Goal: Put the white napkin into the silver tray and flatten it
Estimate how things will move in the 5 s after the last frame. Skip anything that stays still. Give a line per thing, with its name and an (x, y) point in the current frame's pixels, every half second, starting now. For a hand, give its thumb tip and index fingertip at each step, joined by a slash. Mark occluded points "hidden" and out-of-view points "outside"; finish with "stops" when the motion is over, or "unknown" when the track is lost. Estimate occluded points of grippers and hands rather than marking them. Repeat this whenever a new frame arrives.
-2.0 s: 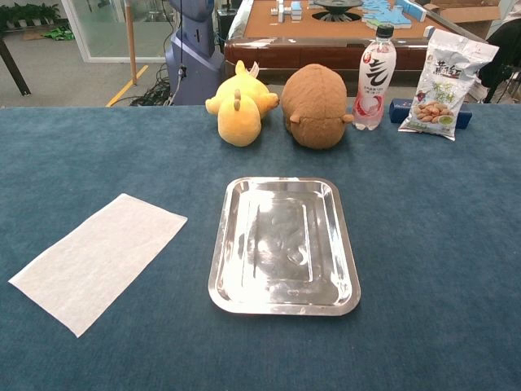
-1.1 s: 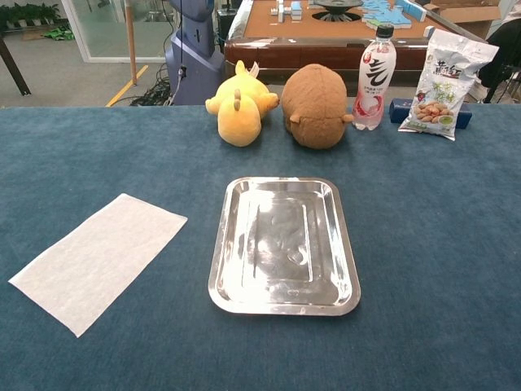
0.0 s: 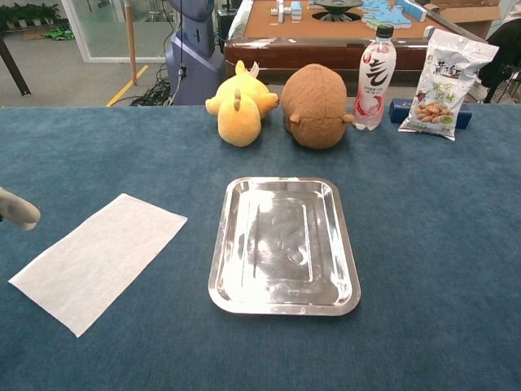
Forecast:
five-fingered robot hand: (0, 297)/(34, 223) (0, 305)/(59, 238) (15, 324)/(68, 266) (31, 324)/(75, 273) (44, 320)/(78, 281) (48, 323)/(76, 290) (52, 326)/(79, 295) (54, 328)/(78, 298) (57, 328)/(79, 301) (64, 323)/(81, 302) (69, 313)/(79, 304)

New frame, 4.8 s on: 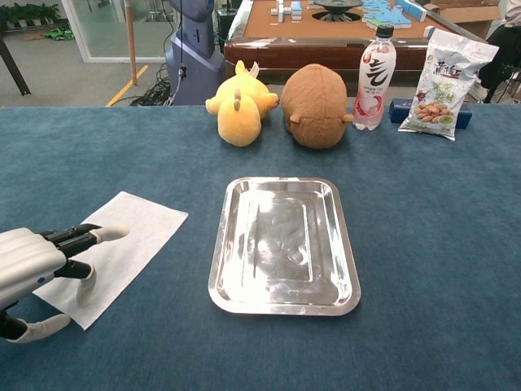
white napkin: (101, 256) (101, 254) (106, 248) (109, 238) (117, 227) (133, 232) (147, 248) (164, 261) (176, 261) (192, 248) (190, 245)
five-fingered robot hand: (68, 318)/(81, 304) (71, 307)/(77, 305) (76, 295)/(81, 292) (79, 269)/(85, 267) (96, 240)/(103, 238) (122, 239)/(129, 236) (143, 262)/(151, 260) (166, 278)/(174, 275) (179, 263)/(187, 260) (195, 241)/(201, 237) (191, 238)/(198, 234)

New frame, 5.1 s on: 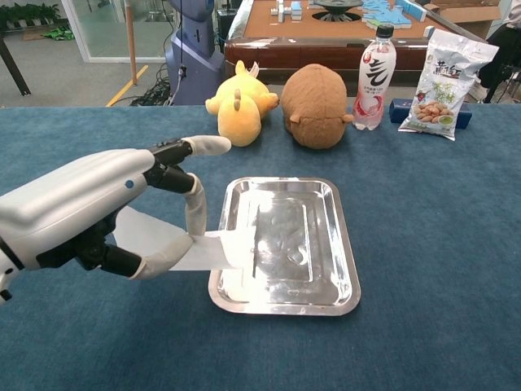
white napkin: (189, 245) (218, 261) (228, 256) (240, 258) (246, 250) (247, 244) (242, 217) (236, 213) (217, 208) (228, 220) (242, 240)
five-fingered robot hand: (190, 238)/(196, 235) (199, 250)/(206, 247) (213, 249)/(219, 245) (230, 256)/(237, 253) (237, 240)/(242, 236) (239, 227)/(243, 223) (230, 194)/(234, 189) (215, 186)/(219, 182) (192, 187)/(195, 182) (214, 204)/(219, 200) (231, 225)/(235, 221)

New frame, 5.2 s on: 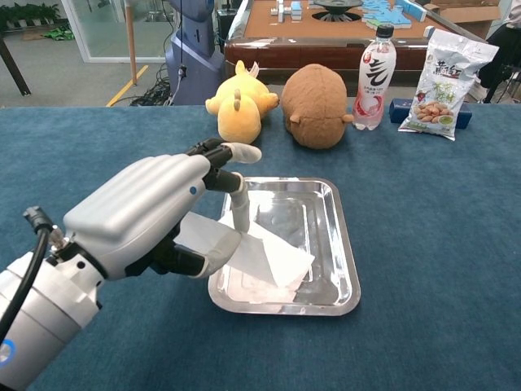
white napkin: (247, 248) (256, 256) (256, 256) (256, 256) (256, 256) (256, 256) (256, 256) (256, 256) (256, 254) (260, 253) (265, 252)
five-fingered robot hand: (238, 234)/(242, 230) (223, 217)/(260, 178) (201, 200)/(244, 163) (190, 182)/(249, 151) (201, 206)/(268, 178) (218, 235)/(274, 221) (226, 255)/(270, 247) (230, 268)/(270, 261) (235, 272)/(272, 265) (242, 273)/(278, 265) (250, 271)/(286, 263)

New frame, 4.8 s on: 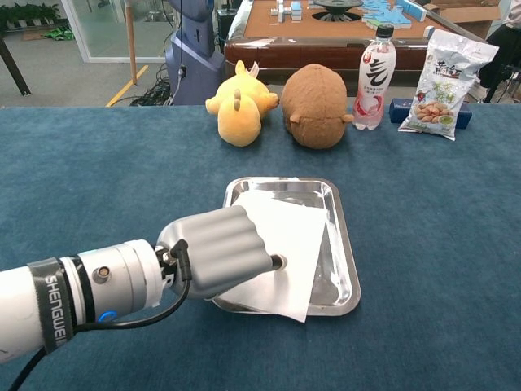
white napkin: (264, 253) (266, 251) (268, 249) (269, 248) (270, 246) (269, 244) (269, 244) (269, 244) (270, 245) (275, 247) (281, 246)
five-fingered robot hand: (248, 272)/(284, 264) (253, 270)/(288, 261) (259, 264)/(294, 254) (264, 261)/(298, 252) (261, 250)/(295, 239) (253, 240)/(288, 228) (242, 246)/(280, 234) (229, 262)/(271, 250) (216, 269)/(259, 257) (222, 282)/(262, 270) (230, 282)/(270, 269)

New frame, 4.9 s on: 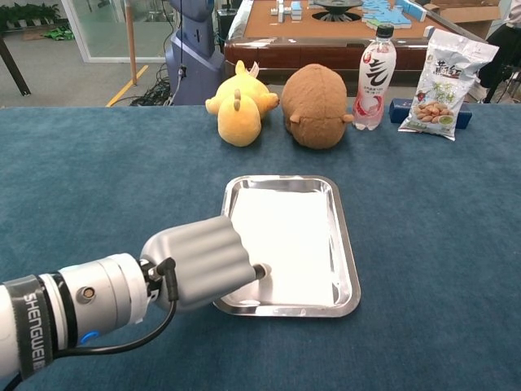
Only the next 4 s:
five-fingered robot hand: (229, 283)/(269, 270) (234, 279)/(274, 266) (234, 278)/(276, 265) (219, 264)/(268, 247) (179, 208)/(230, 189) (95, 152)/(150, 124) (25, 120)/(55, 87) outside outside

